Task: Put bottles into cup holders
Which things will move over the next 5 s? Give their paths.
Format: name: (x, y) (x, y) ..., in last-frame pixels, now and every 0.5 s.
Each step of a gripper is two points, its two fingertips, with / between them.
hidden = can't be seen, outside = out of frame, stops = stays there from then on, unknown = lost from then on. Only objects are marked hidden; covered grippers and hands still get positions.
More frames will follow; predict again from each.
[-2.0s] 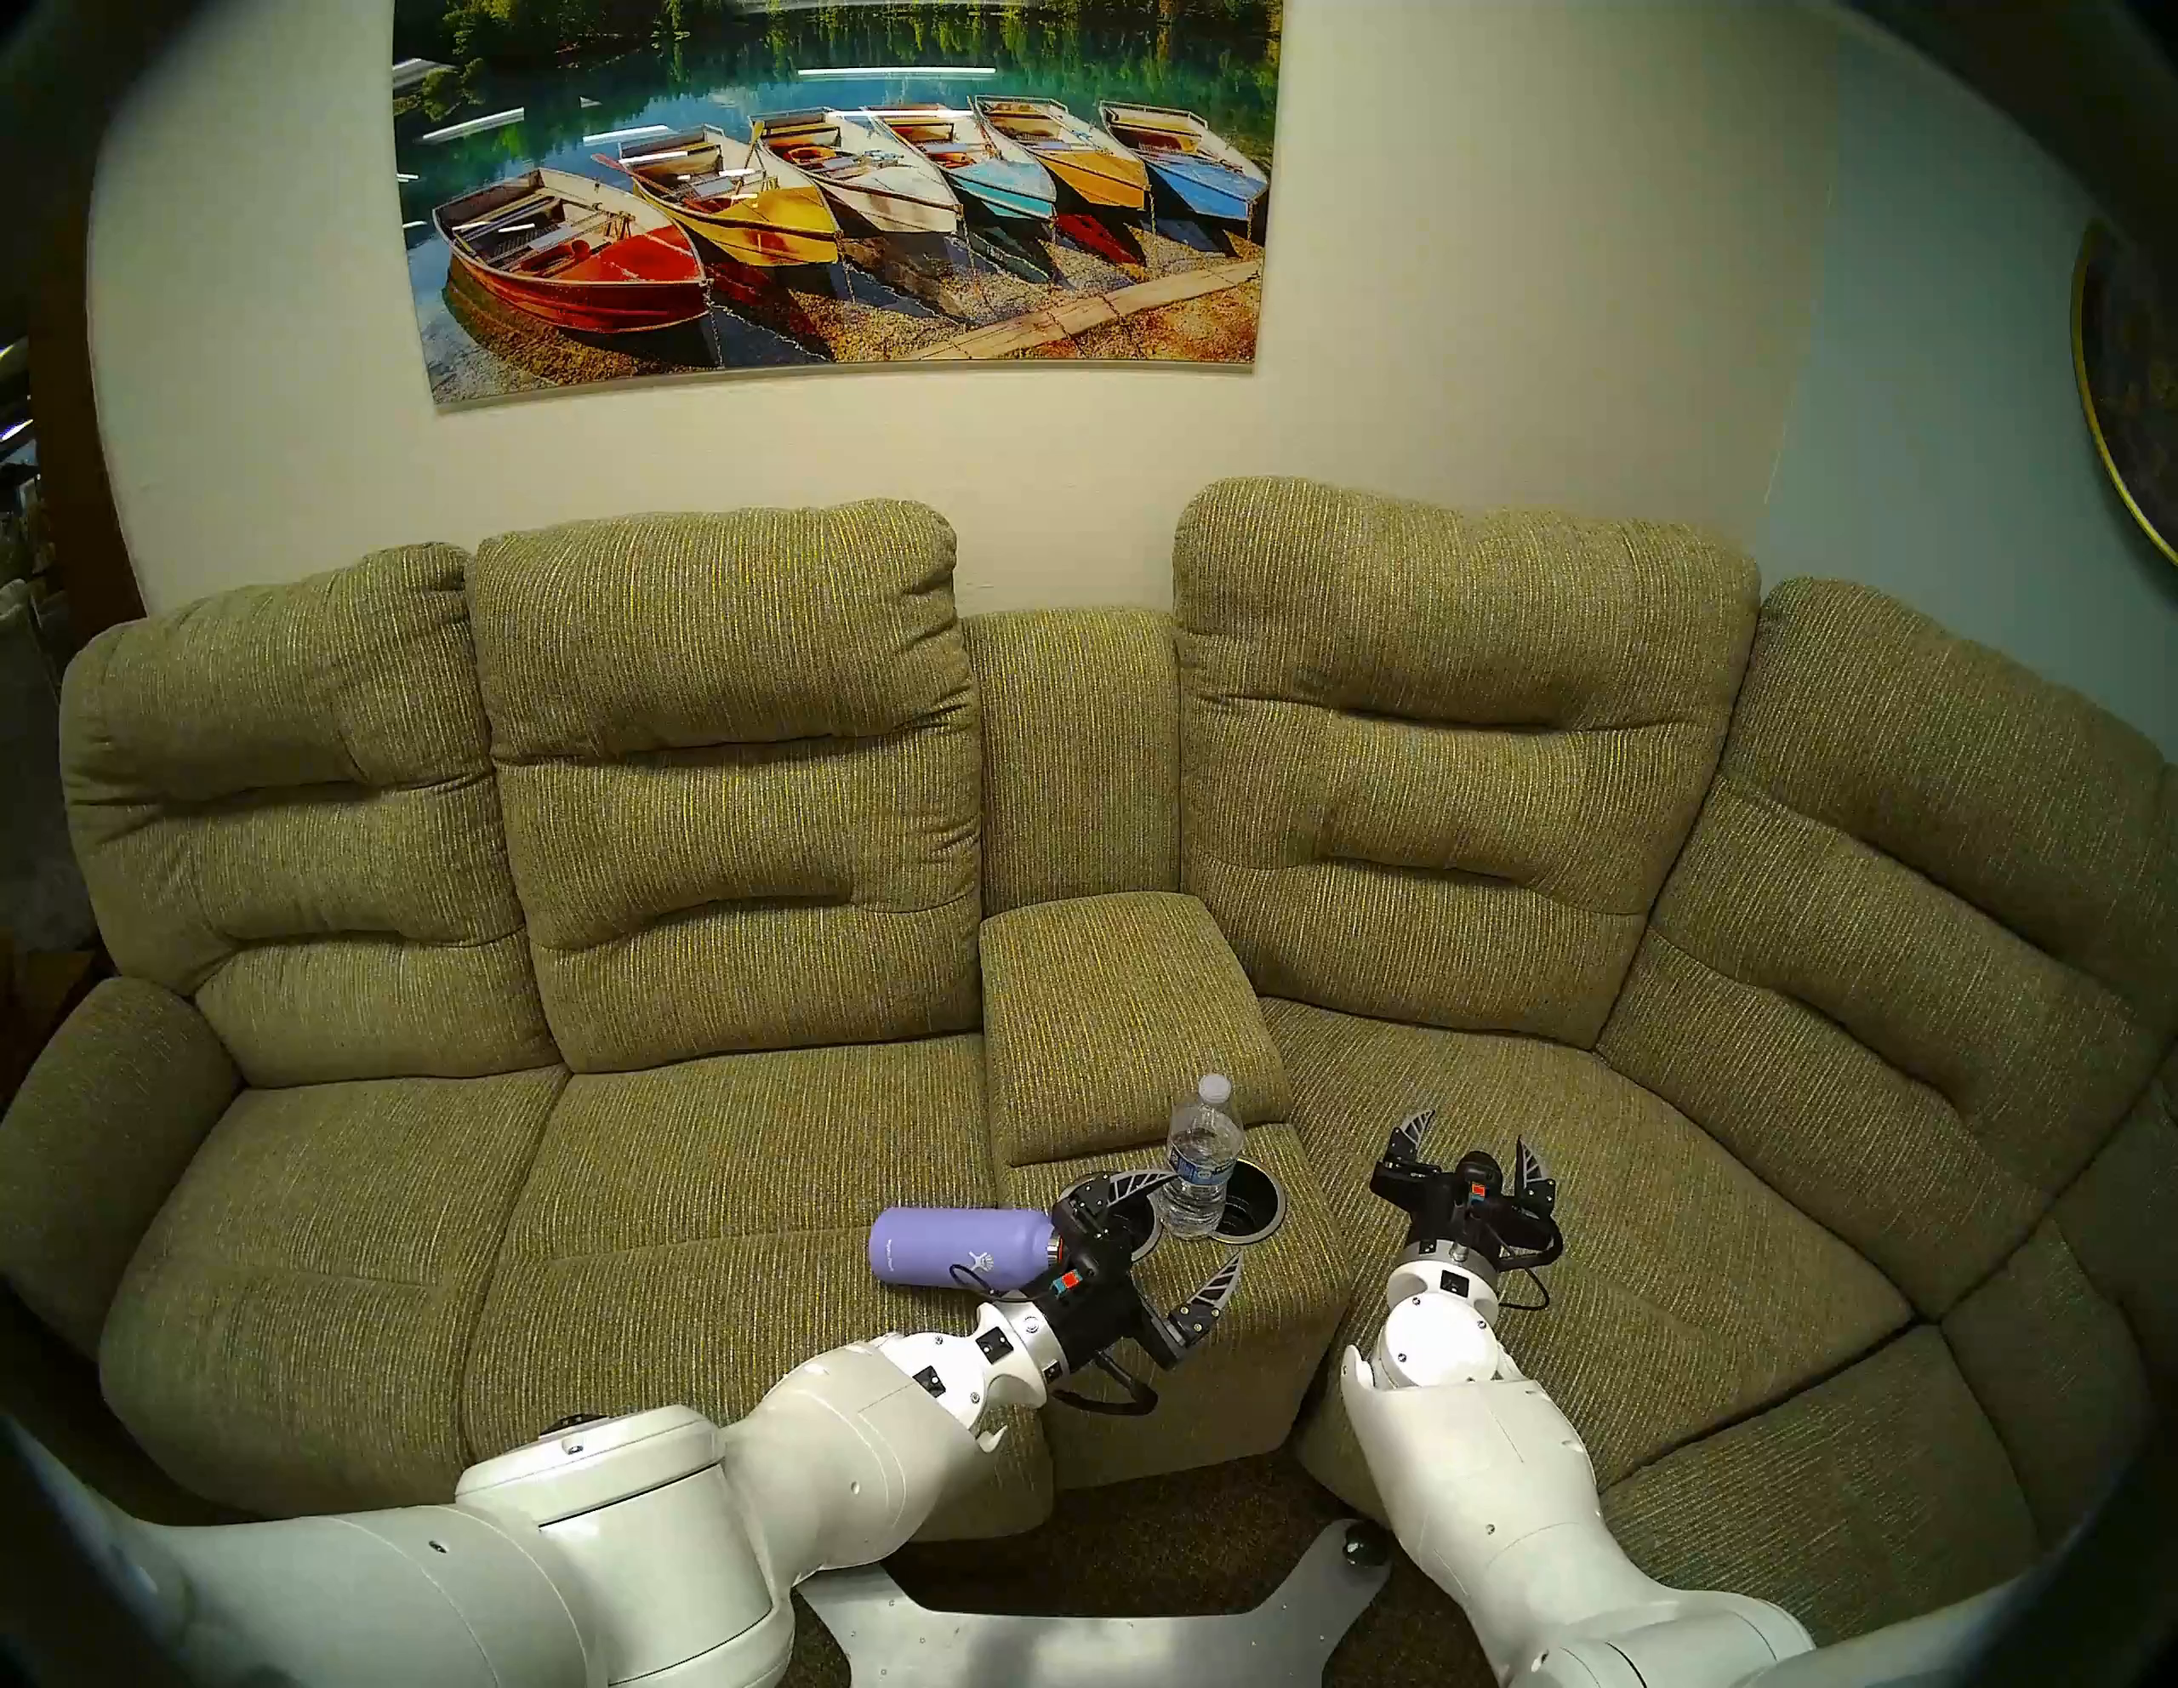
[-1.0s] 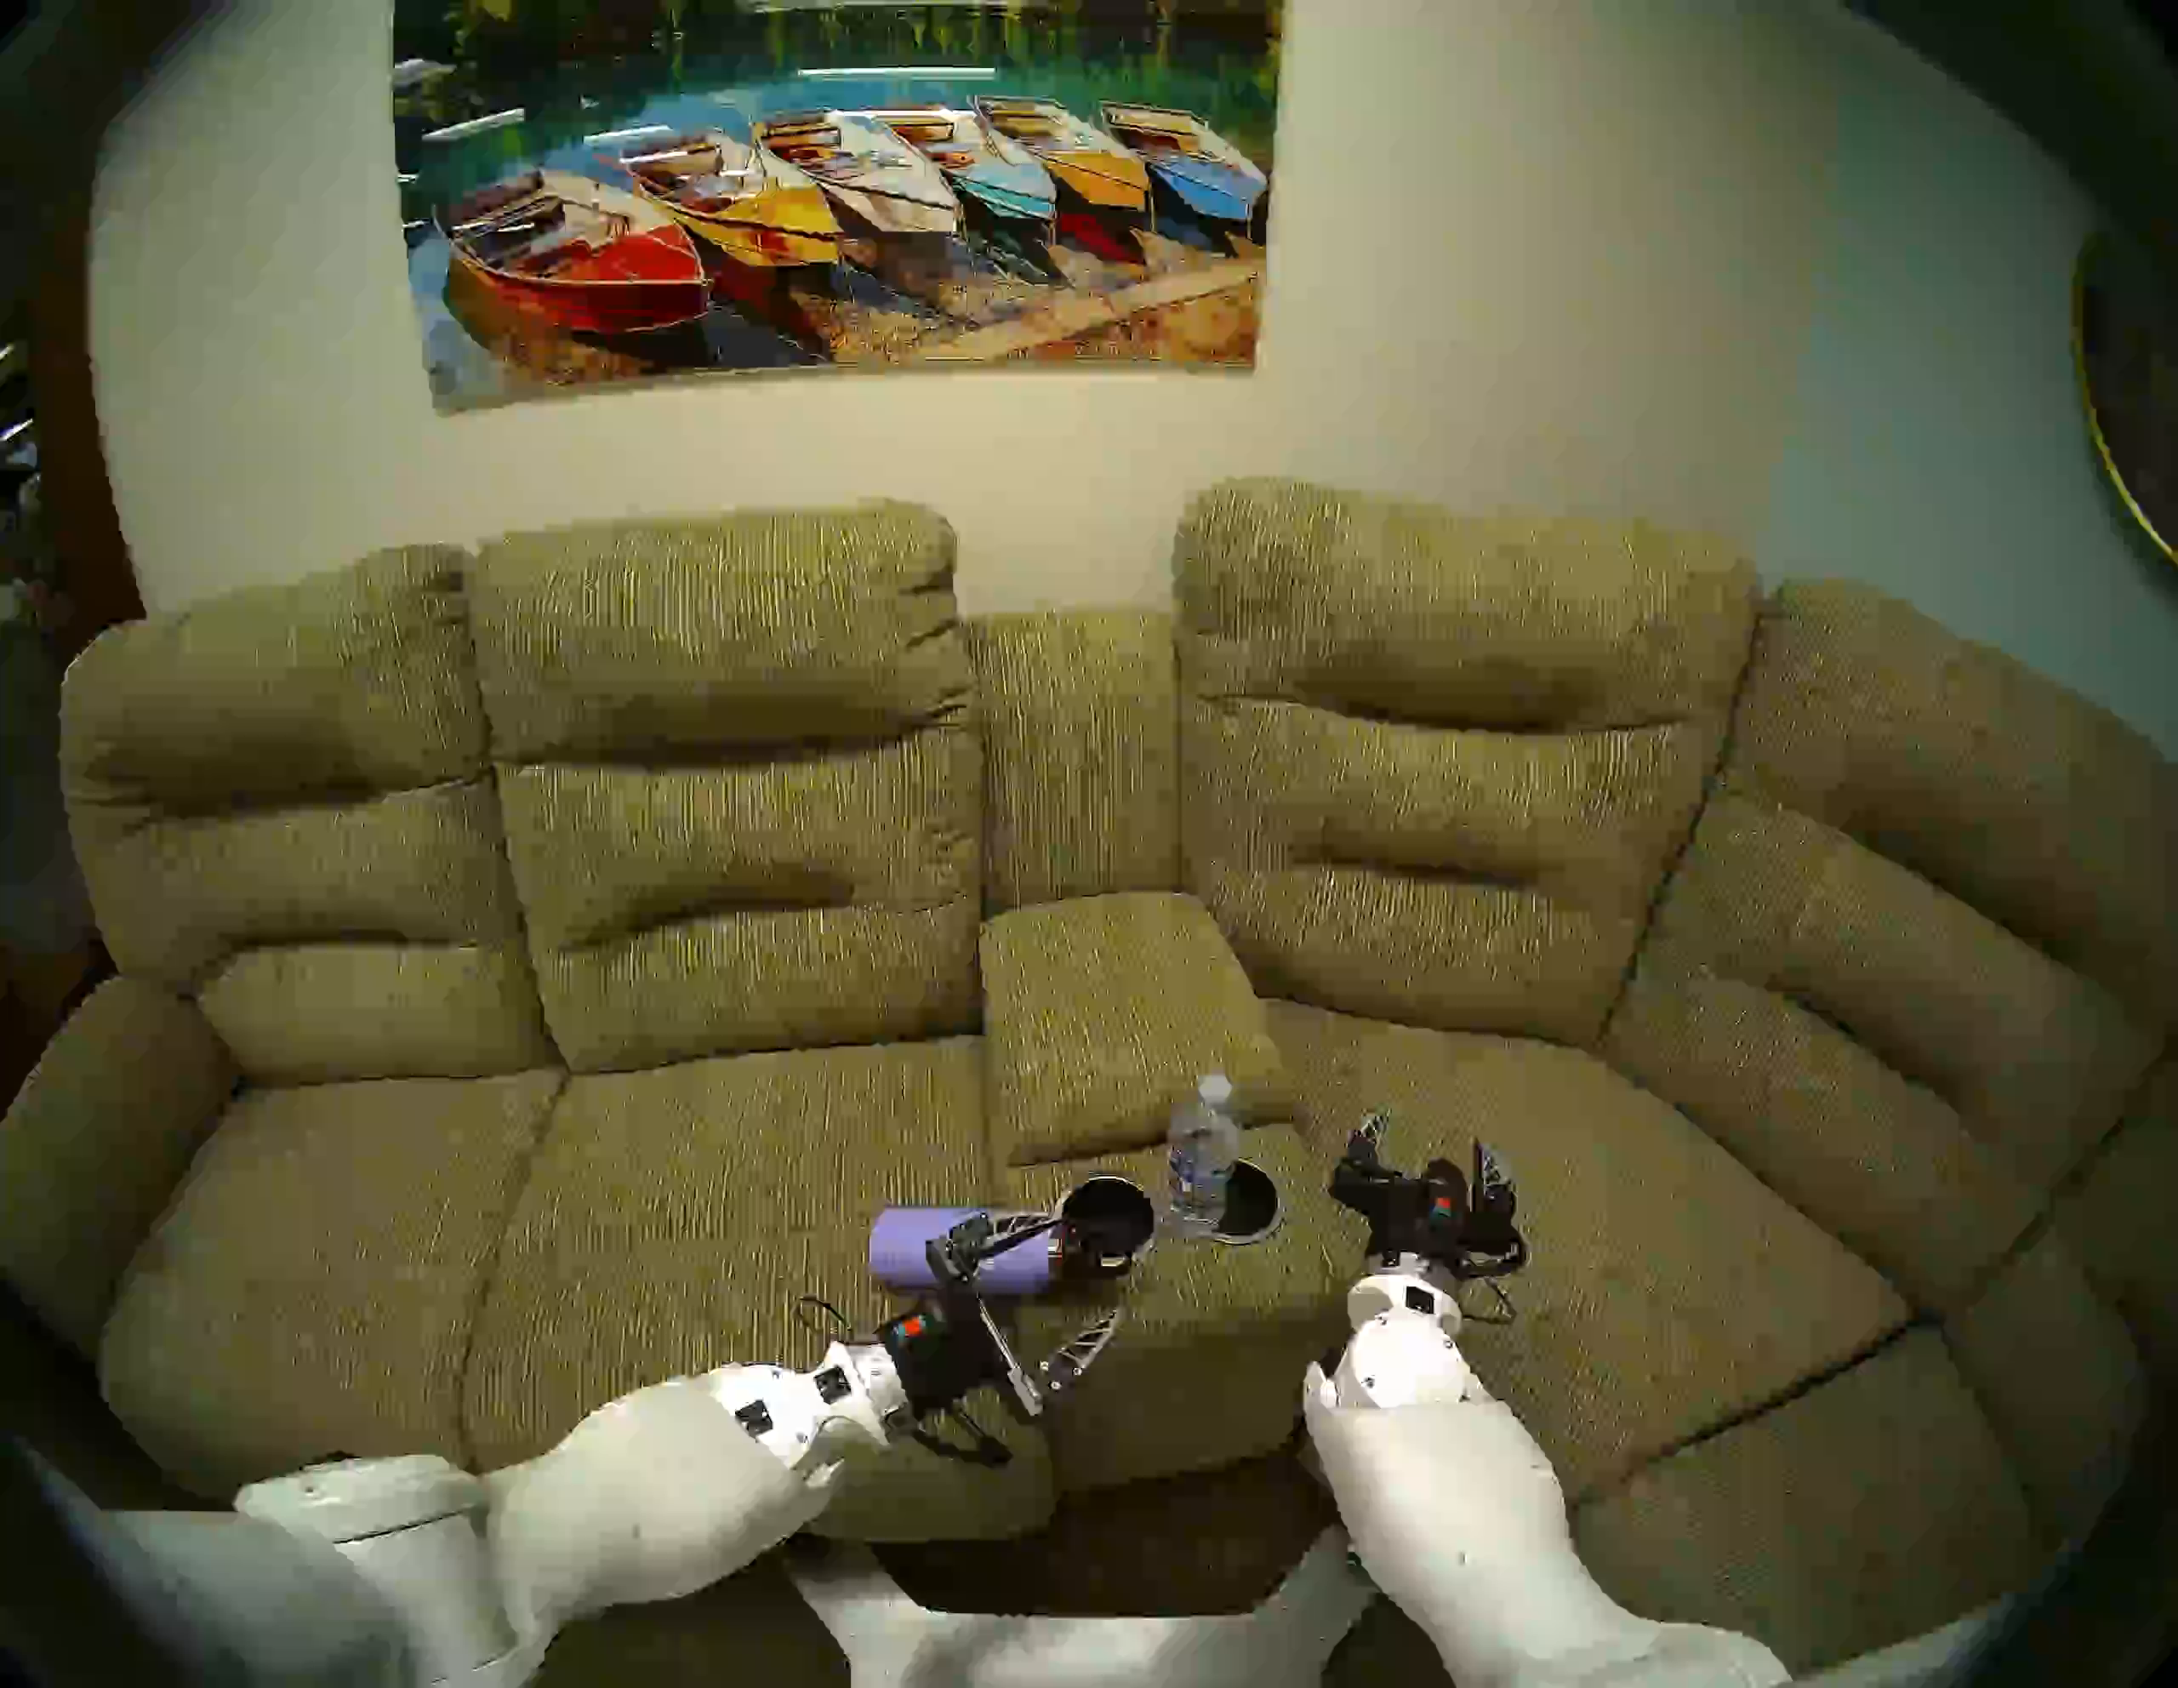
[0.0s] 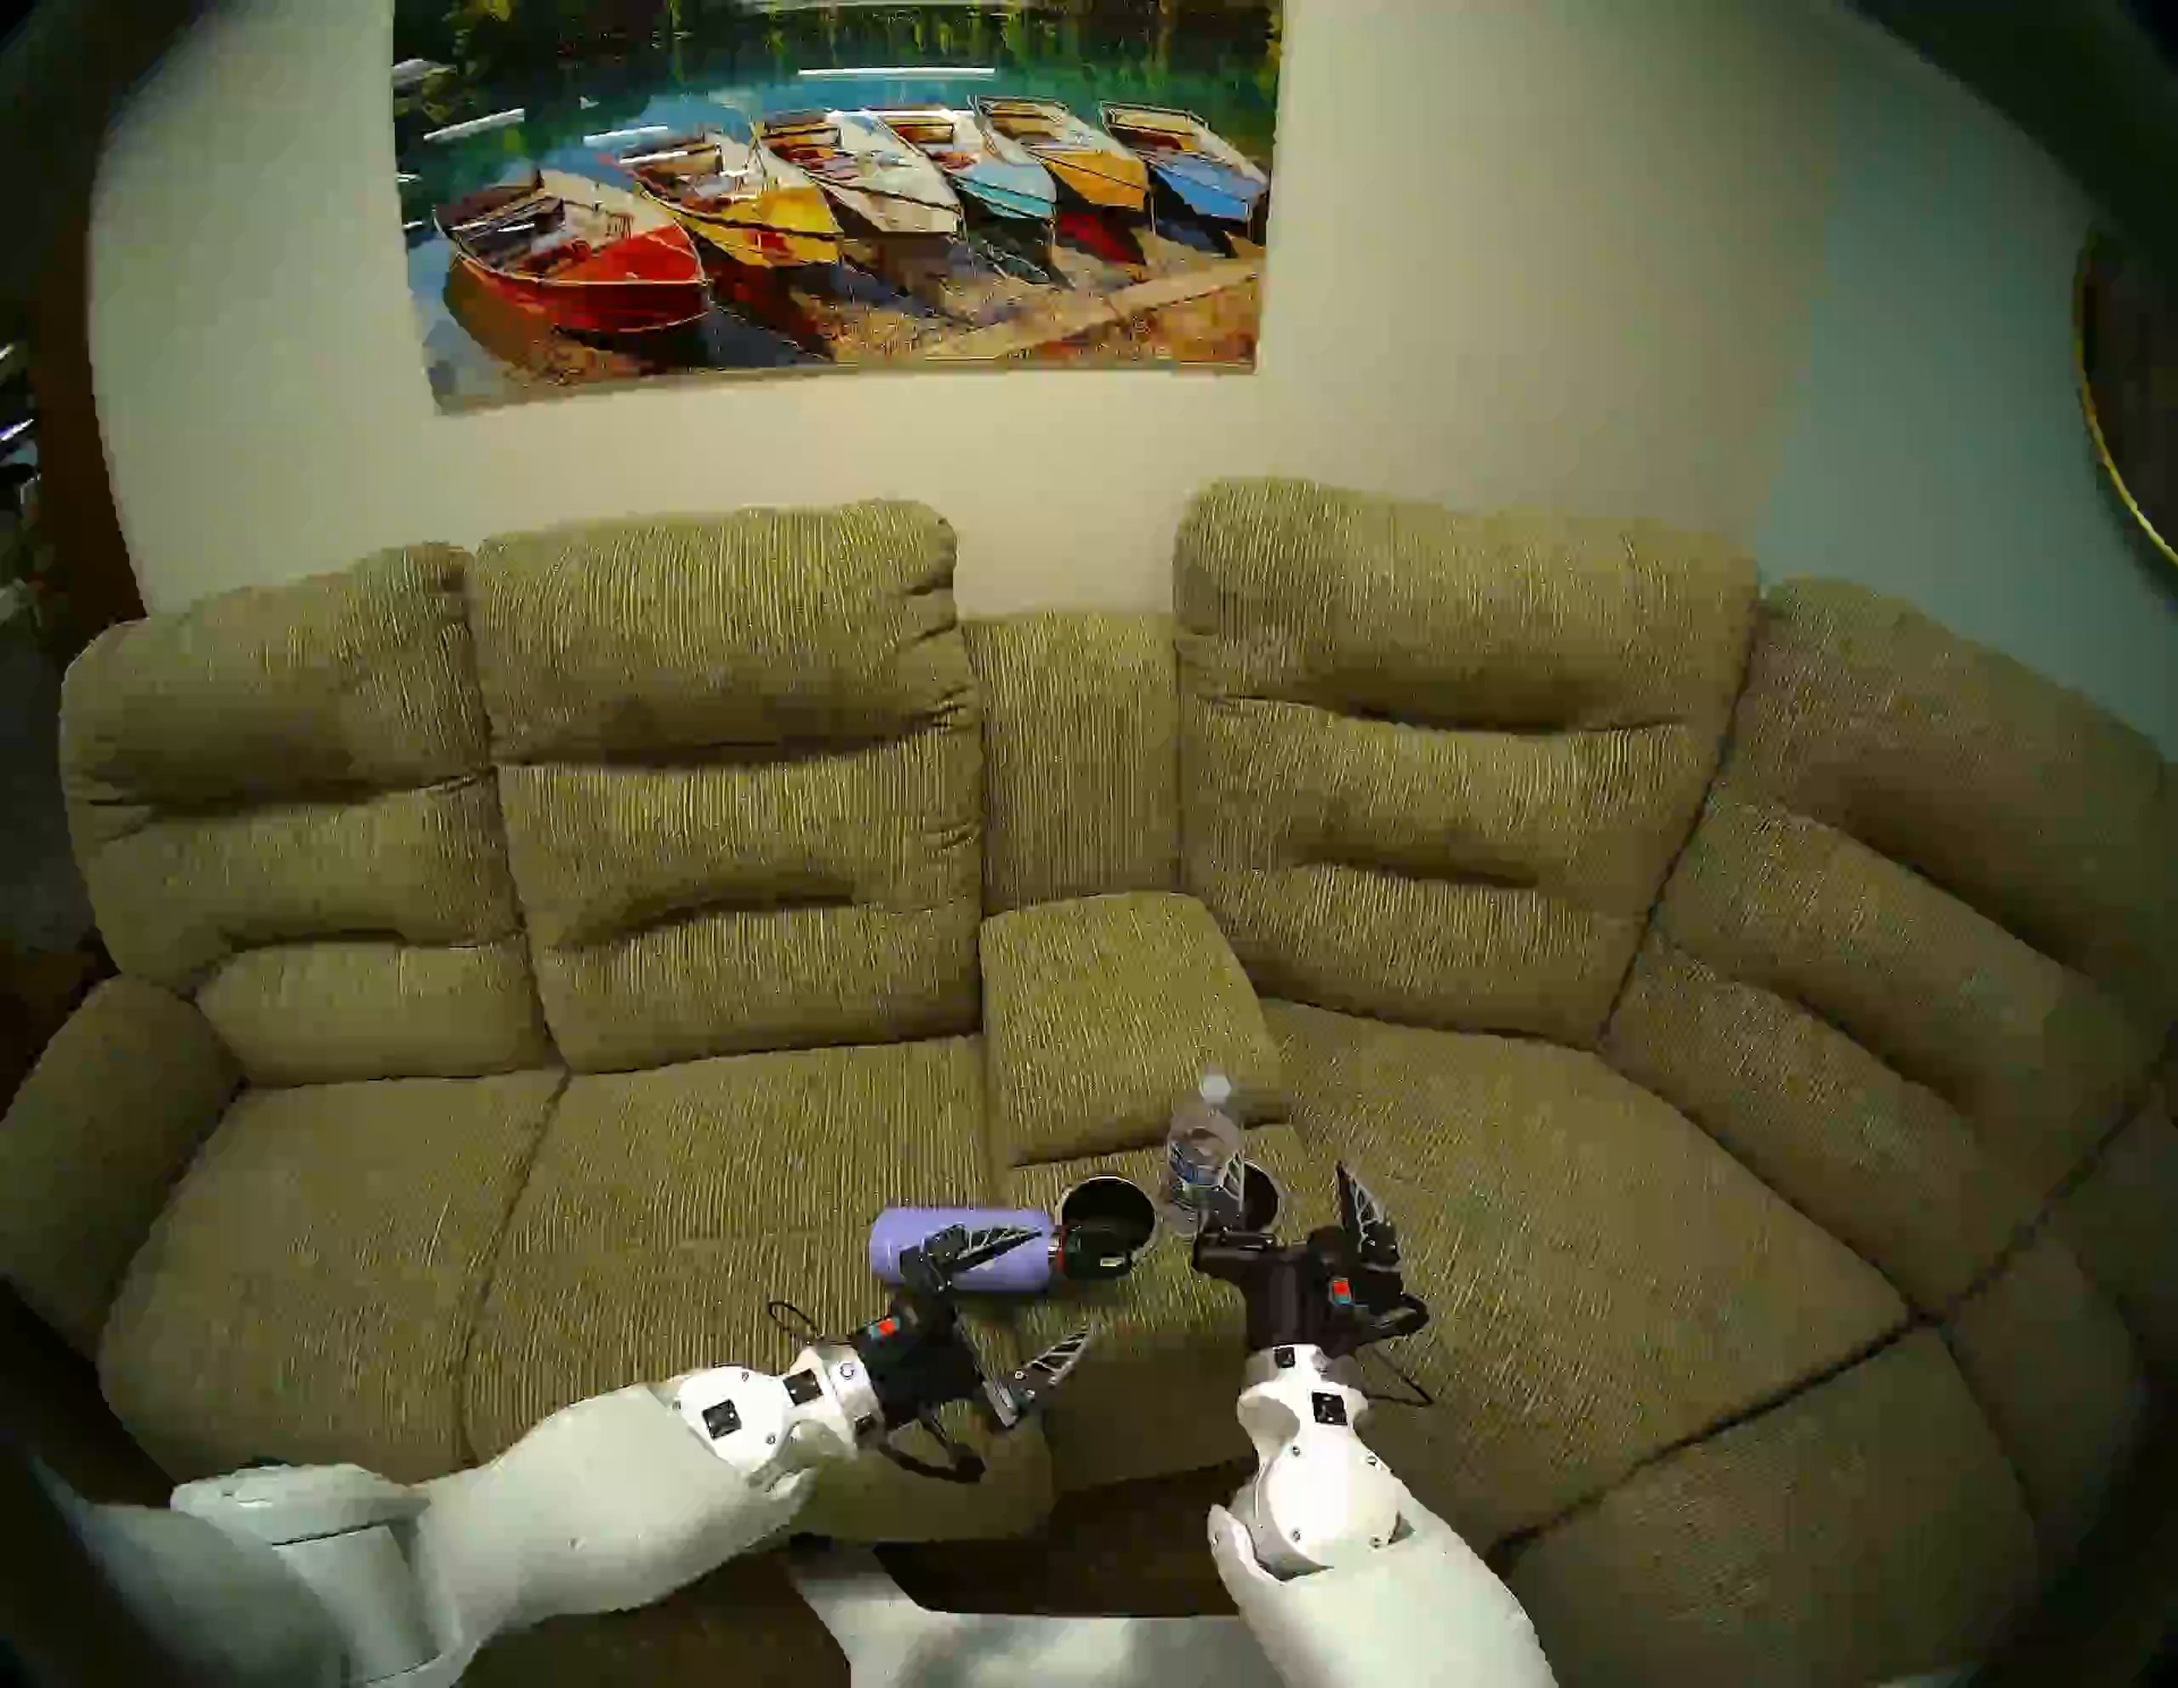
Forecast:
clear plastic water bottle: (1201, 1160) (1201, 1160) (1201, 1160) (1201, 1160) (1201, 1160) (1202, 1160) (1207, 1158) (1225, 1149) (1236, 1133) stops
robot's right gripper: (1334, 1164)/(1240, 1145) (1290, 1185)/(1192, 1167) (1267, 1185)/(1171, 1166) (1254, 1148)/(1163, 1122) (1256, 1120)/(1170, 1089) (1249, 1098)/(1167, 1068) (1260, 1110)/(1180, 1083) (1260, 1097)/(1214, 1080) (1271, 1078)/(1228, 1062) stops

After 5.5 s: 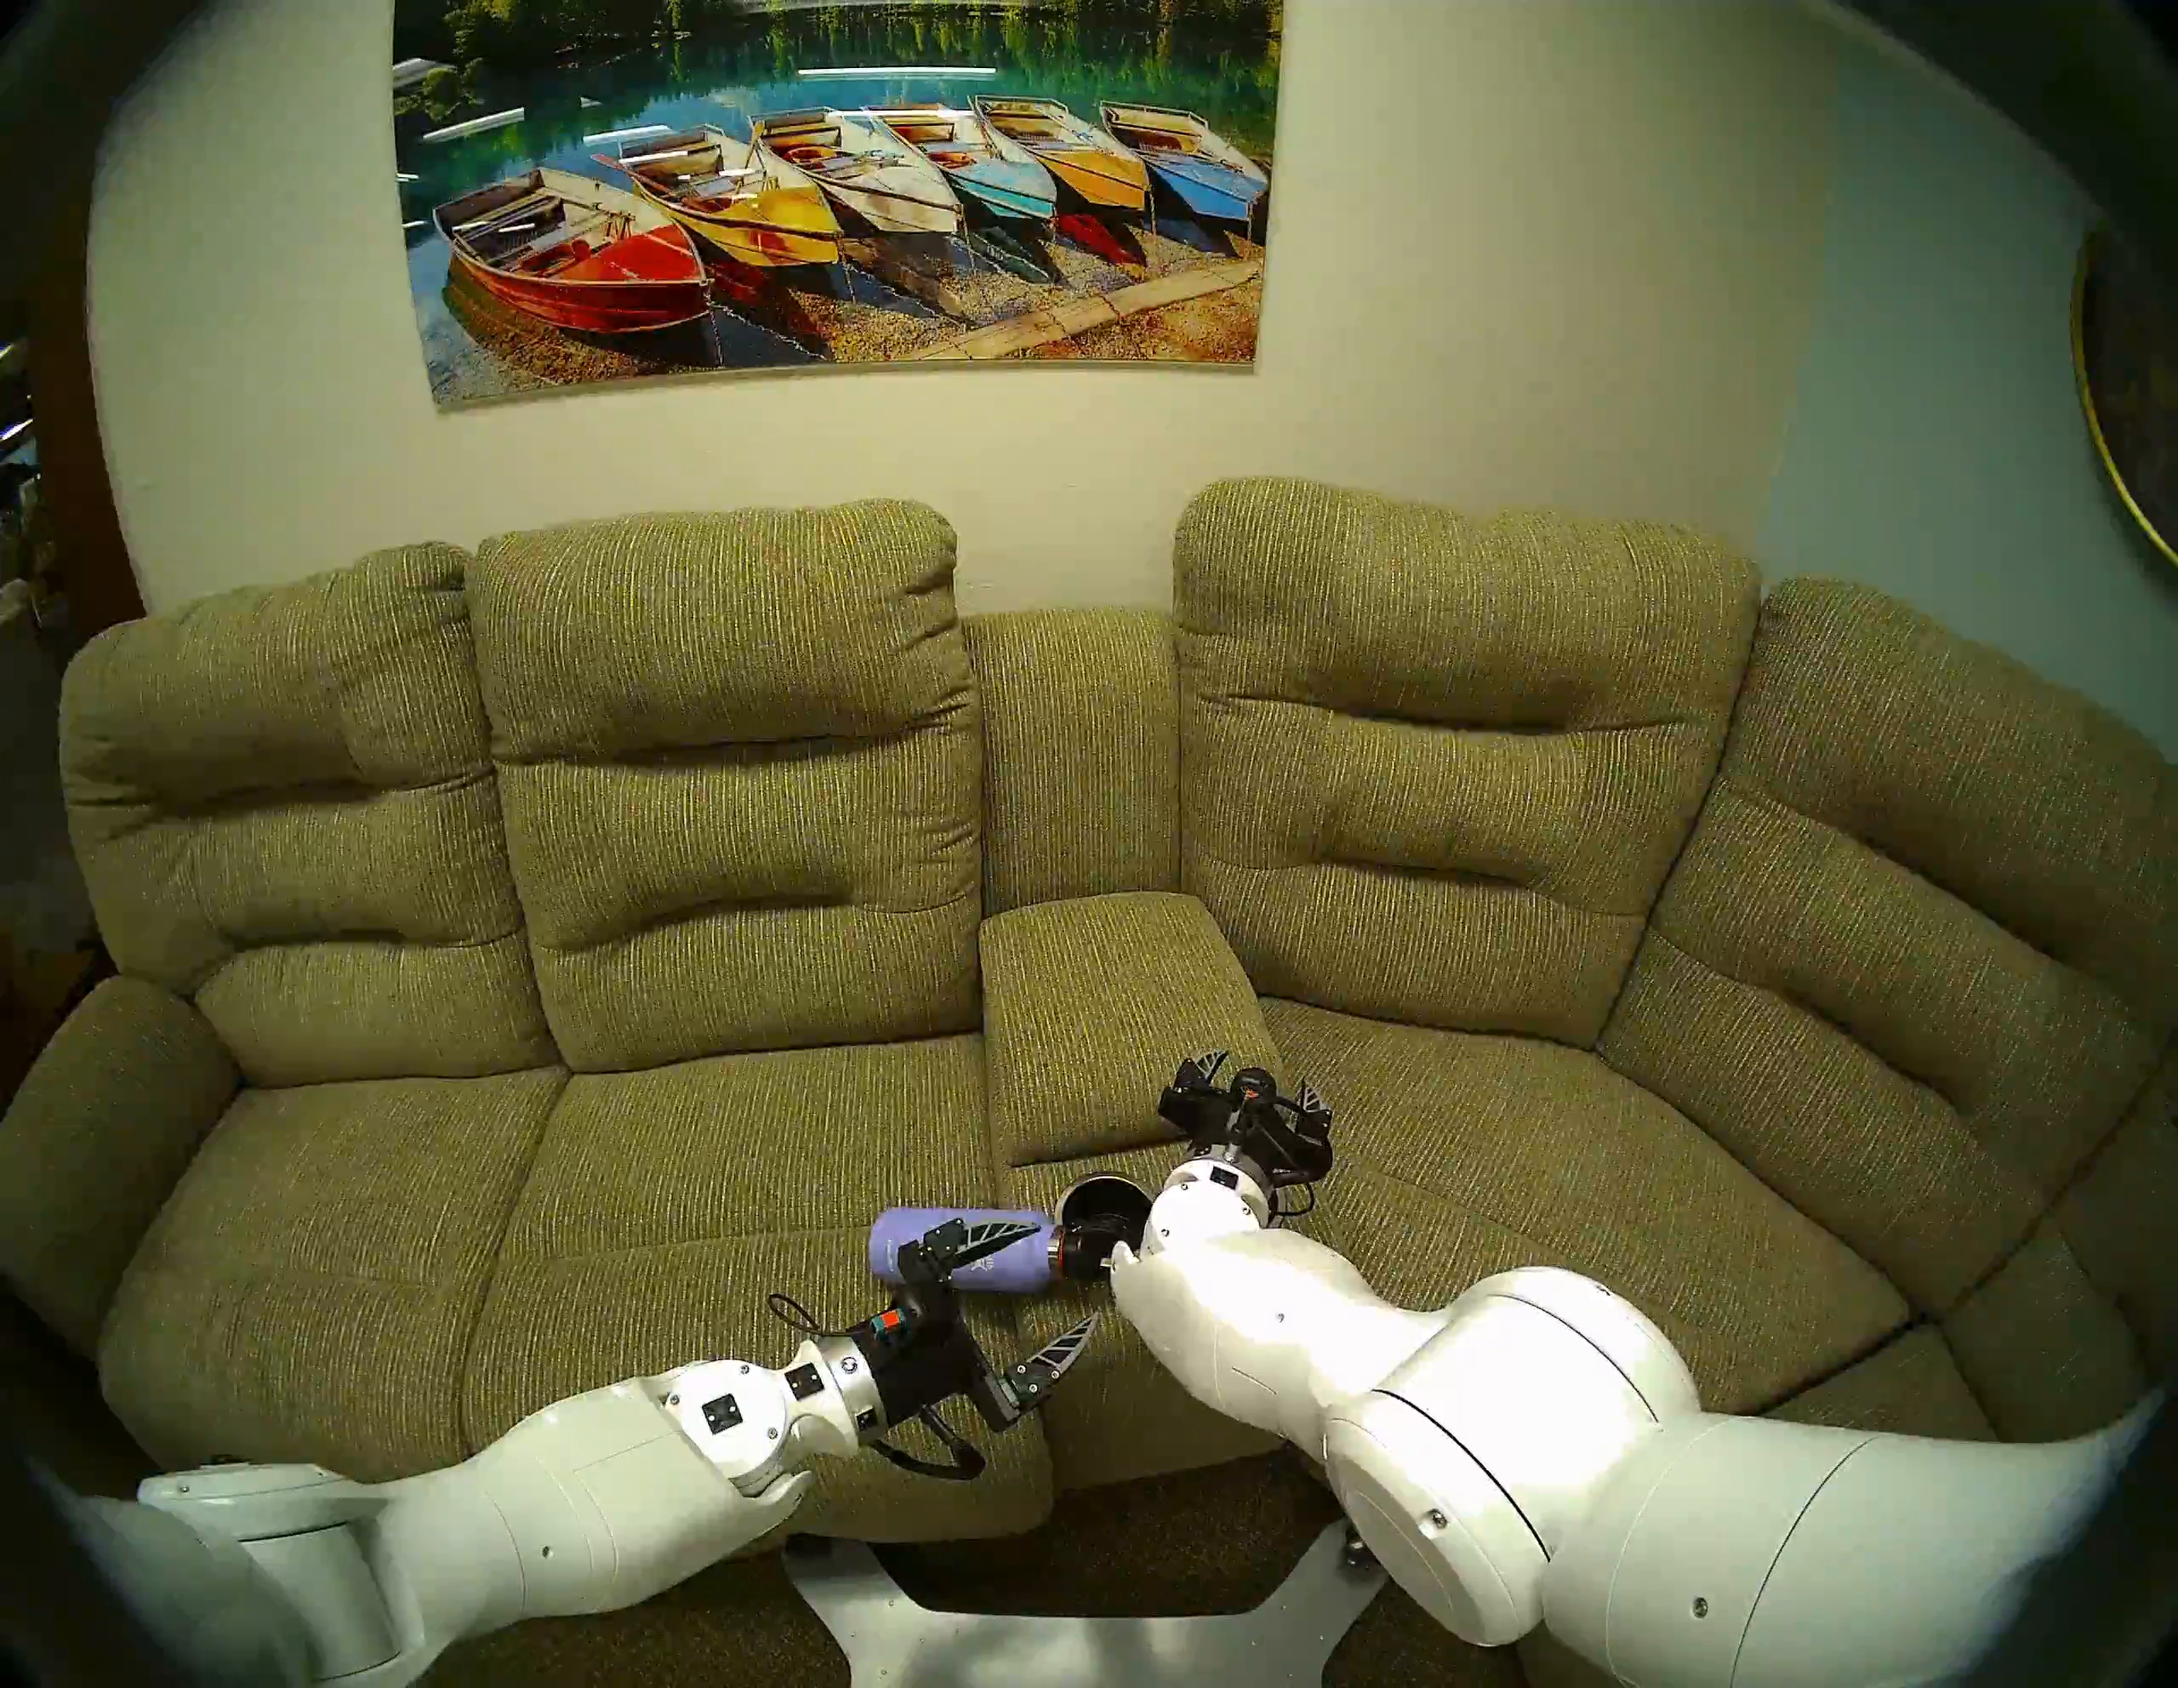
robot's left gripper: (1040, 1232)/(1097, 1313) (1040, 1231)/(1097, 1312) (1040, 1231)/(1097, 1312) (1040, 1231)/(1097, 1312) (1016, 1232)/(1069, 1310) (1020, 1198)/(1062, 1274) (1041, 1215)/(1075, 1291) (1038, 1207)/(1075, 1278) (1032, 1225)/(1068, 1297) (1033, 1236)/(1059, 1293) (1057, 1203)/(1080, 1253)
robot's right gripper: (1301, 1080)/(1223, 1052) (1421, 1038)/(1347, 997) (1543, 1078)/(1462, 1043) (1528, 1129)/(1447, 1091) (1535, 1133)/(1452, 1094) (1535, 1133)/(1451, 1096) (1541, 1130)/(1455, 1092) (1552, 1135)/(1466, 1095) stops

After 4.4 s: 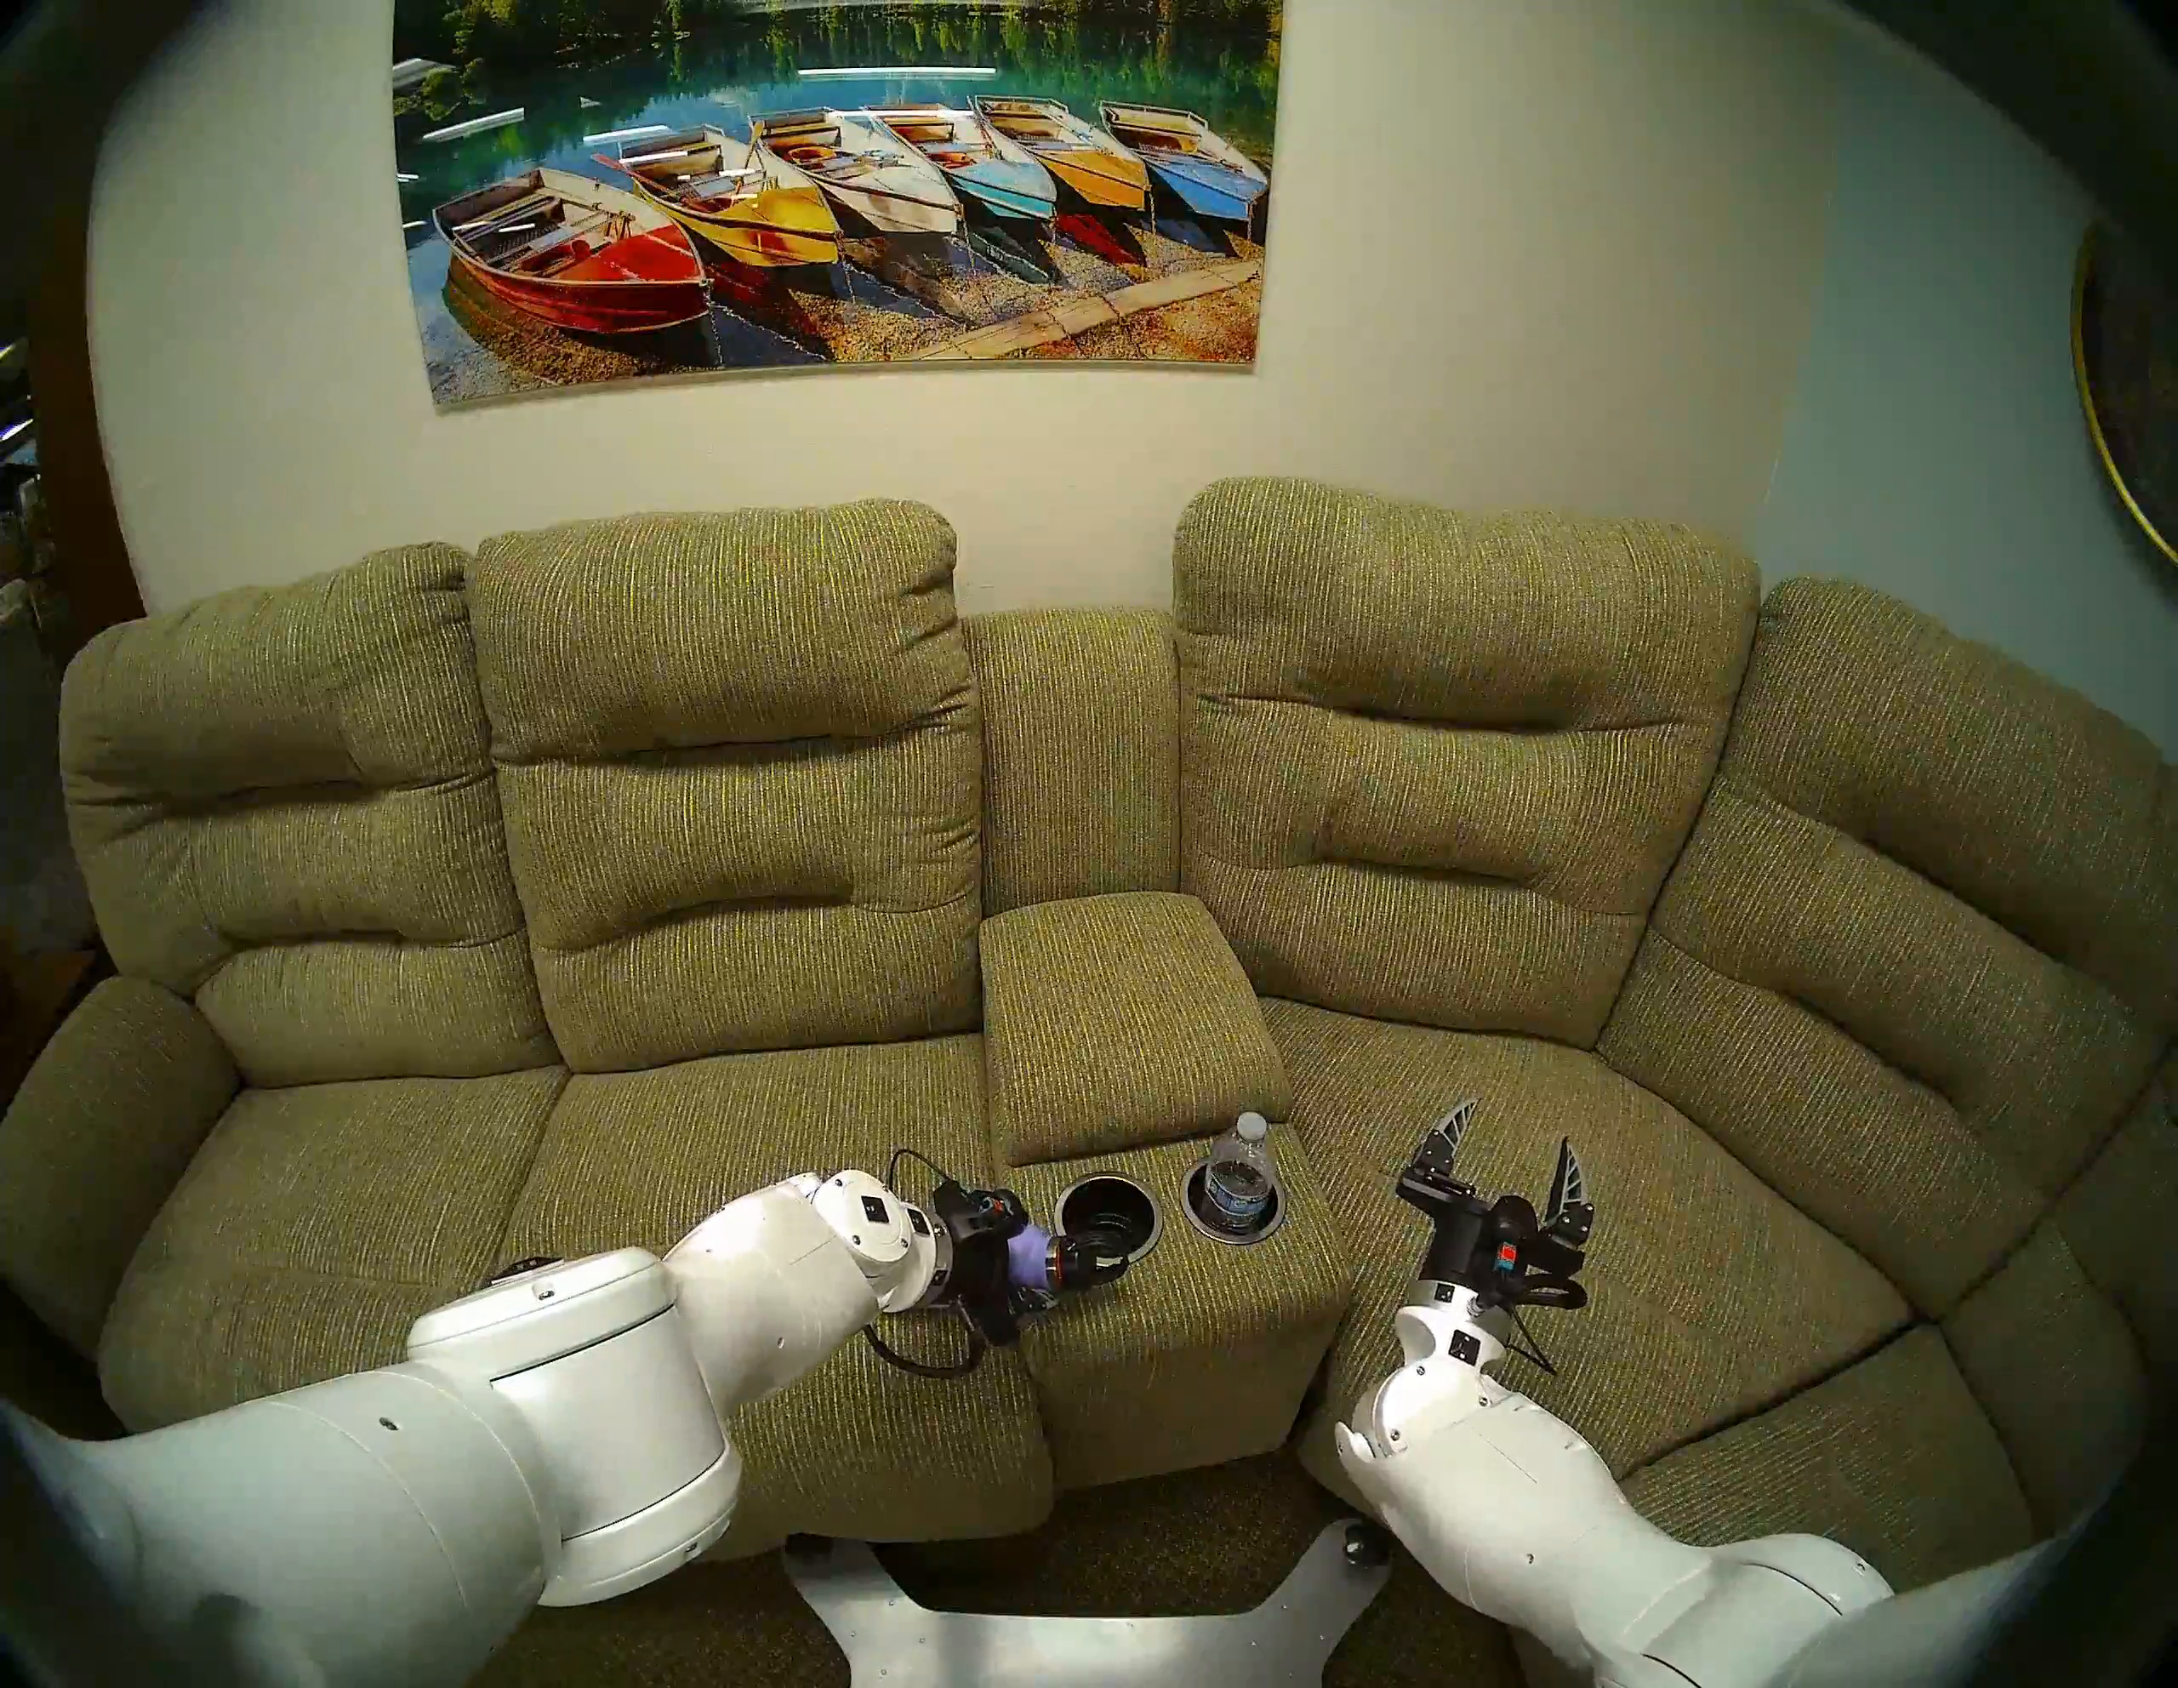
purple bottle with black lid: (987, 1256) (994, 1246) (1024, 1211) (1068, 1172) (1108, 1140) (1128, 1151) (1131, 1171) (1119, 1190) stops
robot's left gripper: (1031, 1234)/(1060, 1295) (1053, 1212)/(1075, 1263) (1076, 1160)/(1099, 1207) (1110, 1090)/(1136, 1133) (1148, 1064)/(1177, 1105) (1174, 1077)/(1196, 1108) (1177, 1116)/(1198, 1148) (1159, 1126)/(1188, 1170) (1159, 1100)/(1194, 1170) (1165, 1045)/(1204, 1133) (1187, 1061)/(1228, 1156)

